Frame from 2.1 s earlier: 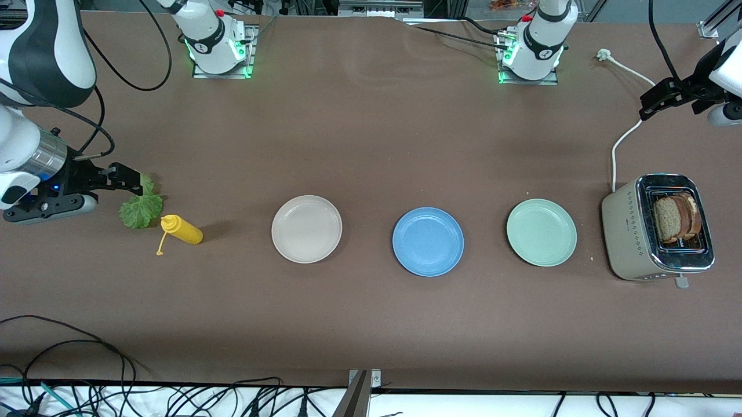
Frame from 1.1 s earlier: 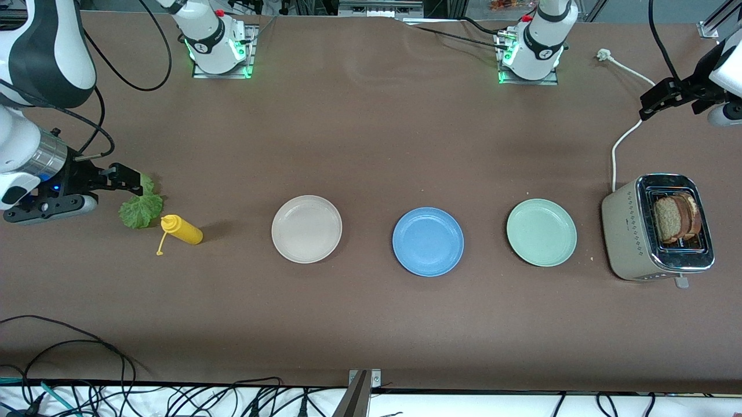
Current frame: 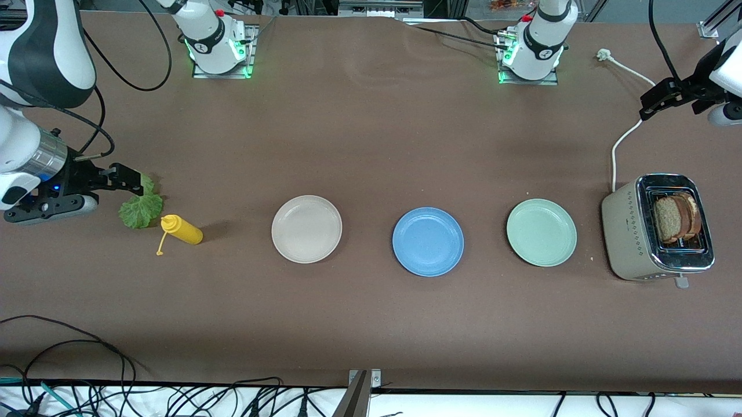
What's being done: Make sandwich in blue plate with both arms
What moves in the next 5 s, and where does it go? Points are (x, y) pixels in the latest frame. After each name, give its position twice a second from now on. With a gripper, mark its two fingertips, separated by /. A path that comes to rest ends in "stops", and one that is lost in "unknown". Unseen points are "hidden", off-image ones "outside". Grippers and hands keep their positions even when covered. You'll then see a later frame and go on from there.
robot's left gripper: (643, 115)/(692, 109) (643, 115)/(692, 109) (643, 115)/(692, 109) (643, 115)/(692, 109) (643, 115)/(692, 109) (643, 115)/(692, 109) (643, 115)/(692, 109) (643, 115)/(692, 109) (643, 116)/(691, 110) (656, 133)/(701, 124) (646, 161)/(690, 152)

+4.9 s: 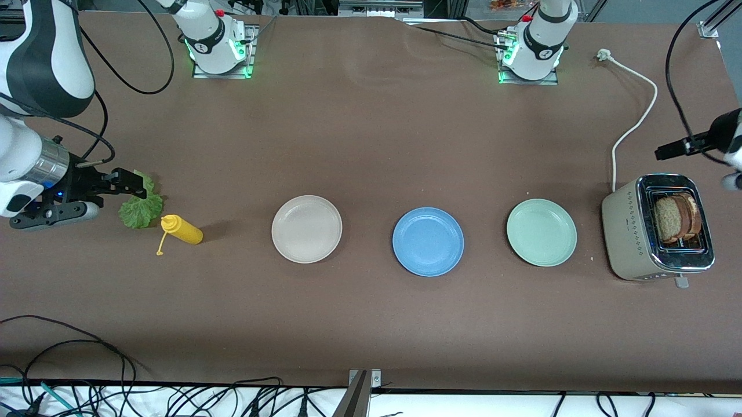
robot's left gripper: (658, 154)/(700, 144) (635, 165)/(679, 153) (611, 158)/(659, 149) (661, 184)/(703, 181) (651, 189)/(691, 188) (638, 204)/(675, 205) (646, 200)/(683, 203) (656, 194)/(696, 196) (656, 197)/(694, 200) stops

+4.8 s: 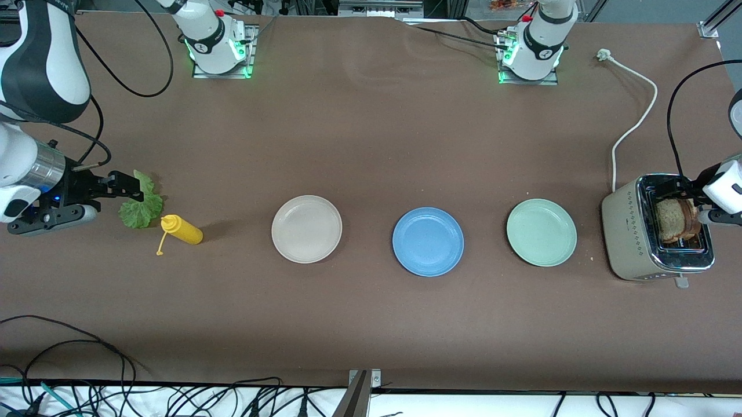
bread slice: (669, 220) (669, 220) (669, 220) (669, 221) (669, 221) (675, 217) (689, 207) (702, 198) (687, 195) (650, 198) (613, 201)
robot's left gripper: (656, 199)/(694, 202) (646, 201)/(683, 204) (648, 201)/(685, 204) (651, 203)/(687, 207) (652, 205)/(686, 208) (660, 208)/(672, 209) (665, 209)/(670, 210) (703, 188)/(707, 189) (725, 171)/(729, 172) (697, 177)/(702, 178) (629, 184)/(632, 184)

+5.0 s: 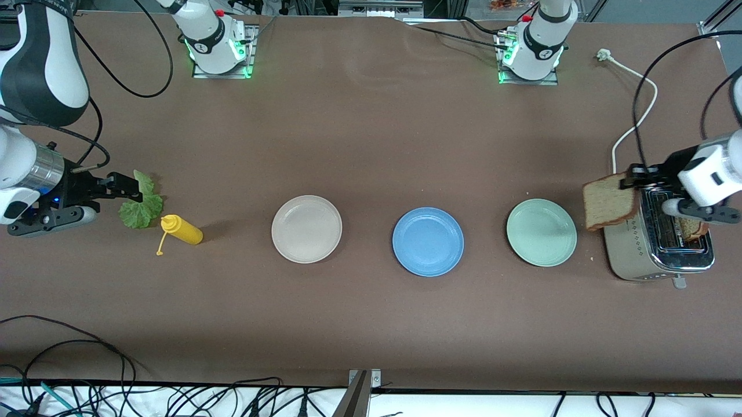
bread slice: (610, 202) (524, 210) (469, 220) (444, 226) (437, 230) (428, 235) (427, 238) (429, 239) stops
robot's left gripper: (620, 185)/(624, 186) (532, 192)/(535, 193) (474, 210)/(476, 210) (454, 213)/(456, 213) (446, 220)/(448, 221) (435, 223)/(437, 224) (434, 224)/(436, 224) (433, 226)/(443, 229) (453, 236)/(471, 240) (481, 232)/(499, 235) (525, 211)/(547, 219)
robot's right gripper: (99, 208)/(138, 199) (99, 208)/(138, 199) (99, 208)/(138, 199) (102, 209)/(141, 200) (121, 218)/(156, 209) (109, 215)/(144, 209) (118, 207)/(150, 202) (120, 200)/(151, 196) (117, 198)/(148, 194) (114, 199)/(143, 196) (119, 202)/(144, 200)

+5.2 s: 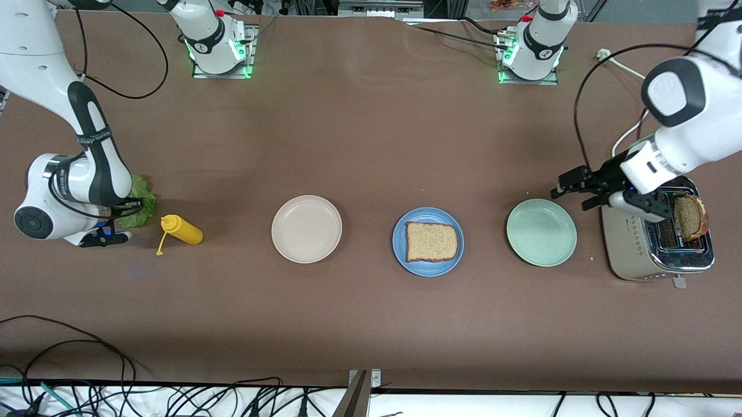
green lettuce leaf: (136, 203) (134, 202) (138, 201) (136, 200) (143, 197) (185, 199) (270, 211) (352, 213) (408, 219) (418, 231) (421, 236)
robot's left gripper: (552, 197)/(580, 207) (602, 163)/(639, 175) (647, 139)/(693, 150) (663, 123)/(715, 125) (653, 122)/(703, 117) (659, 121)/(710, 116) stops
robot's right gripper: (126, 201)/(140, 200) (132, 201)/(136, 200) (135, 200)/(138, 199) (132, 198)/(135, 198) (134, 193)/(137, 193) (179, 192)/(182, 192) (264, 206)/(267, 205) (349, 207)/(352, 206) (403, 210)/(406, 209) (417, 225)/(420, 224) (422, 230)/(424, 230)

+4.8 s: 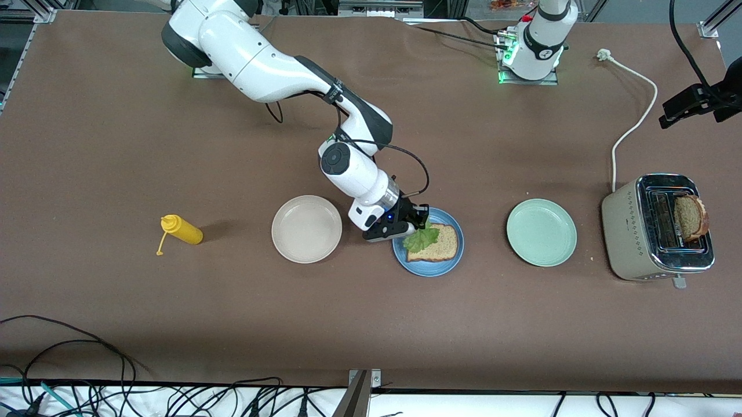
robot's right gripper: (420, 228)/(423, 228) (422, 230)/(424, 230) (417, 231)/(428, 229) (408, 227)/(428, 224) (371, 235)/(393, 230) (303, 248)/(333, 234) (228, 250)/(256, 228) (159, 248)/(184, 222) (133, 244)/(156, 215) (141, 241)/(156, 209) (130, 239)/(143, 206)

